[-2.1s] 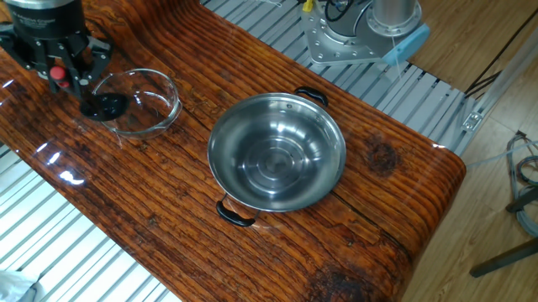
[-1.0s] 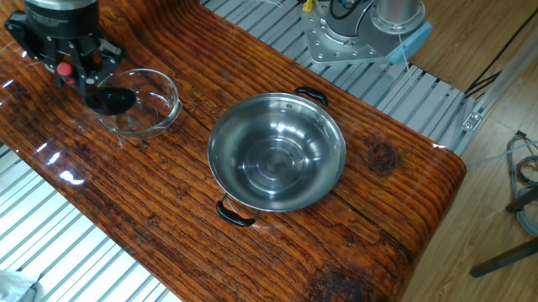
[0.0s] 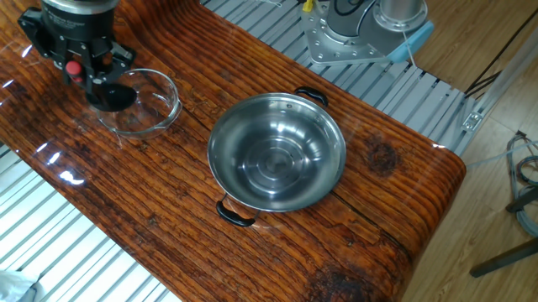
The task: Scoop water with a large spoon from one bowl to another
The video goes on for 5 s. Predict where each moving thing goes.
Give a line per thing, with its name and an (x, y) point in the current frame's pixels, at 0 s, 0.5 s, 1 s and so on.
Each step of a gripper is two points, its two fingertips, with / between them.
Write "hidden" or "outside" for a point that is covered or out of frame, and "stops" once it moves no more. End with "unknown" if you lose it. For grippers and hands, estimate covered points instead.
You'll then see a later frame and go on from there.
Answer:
gripper: (82, 80)/(81, 80) (87, 82)/(87, 81) (92, 84)/(91, 83) (95, 85)/(94, 84) (97, 84)/(96, 84) (97, 81)/(96, 81) (94, 79)/(93, 79) (95, 82)/(94, 81) (92, 83)/(92, 83) (86, 83)/(85, 82) (86, 84)/(86, 84)

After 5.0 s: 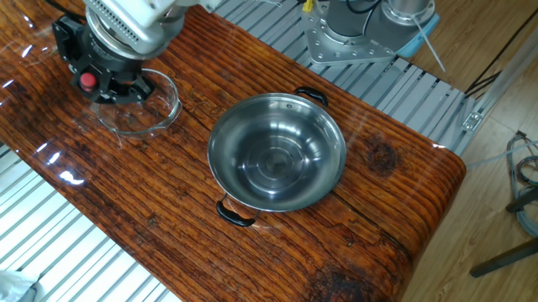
black ladle with red handle tip: (103, 86) (112, 93) (122, 105) (130, 112) (134, 112) (140, 115) (141, 114) (142, 113) (141, 111) (139, 109) (135, 104)
gripper: (88, 86)/(88, 85) (97, 91)/(97, 91) (112, 108)/(112, 108) (119, 116)/(118, 116) (126, 123)/(126, 123) (136, 130)/(136, 130) (138, 128)/(137, 127) (139, 128)/(139, 127) (138, 128)/(137, 128) (135, 127)/(135, 127) (139, 123)/(138, 122)

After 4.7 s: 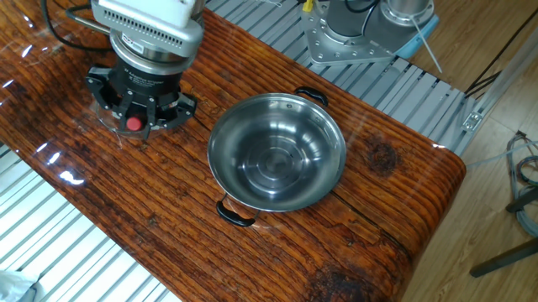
black ladle with red handle tip: (138, 107) (133, 102) (124, 100) (112, 102) (101, 102) (94, 102) (91, 102) (89, 100) (83, 94) (75, 84) (68, 75)
gripper: (136, 126)/(135, 126) (138, 122)/(138, 122) (127, 120)/(126, 120) (116, 123)/(115, 123) (102, 122)/(101, 122) (95, 118)/(95, 117) (96, 115)/(95, 115) (98, 110)/(97, 110) (91, 100)/(91, 100) (82, 89)/(82, 88) (74, 78)/(73, 78)

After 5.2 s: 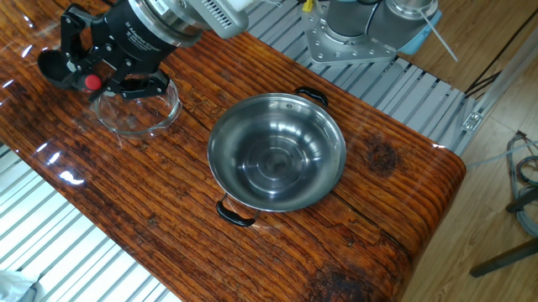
black ladle with red handle tip: (66, 71) (65, 71) (64, 68) (66, 66) (68, 64) (74, 63) (76, 61) (73, 59) (76, 63) (95, 75) (113, 86)
gripper: (72, 77)/(72, 76) (72, 76)/(71, 75) (70, 74)/(69, 73) (73, 75)/(73, 74) (76, 74)/(76, 73) (85, 75)/(85, 75) (86, 74)/(86, 74) (84, 73)/(83, 72) (85, 75)/(85, 74) (102, 90)/(101, 90) (125, 98)/(125, 98)

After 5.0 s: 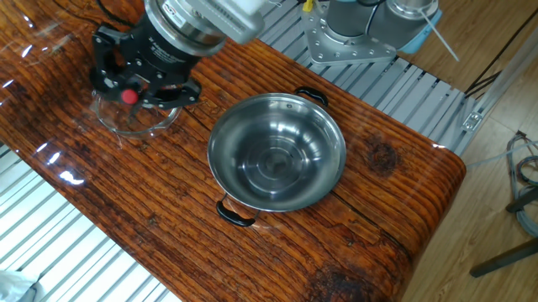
black ladle with red handle tip: (113, 86) (151, 86) (184, 85) (193, 86) (195, 94) (197, 101) (201, 101) (206, 99) (203, 106) (199, 110) (195, 110)
gripper: (125, 98)/(124, 98) (153, 101)/(153, 101) (178, 99)/(178, 99) (189, 99)/(188, 99) (188, 105)/(188, 105) (189, 113)/(188, 112) (192, 112)/(191, 112) (195, 108)/(195, 107) (196, 108)/(196, 108) (191, 118)/(191, 118) (189, 124)/(188, 124)

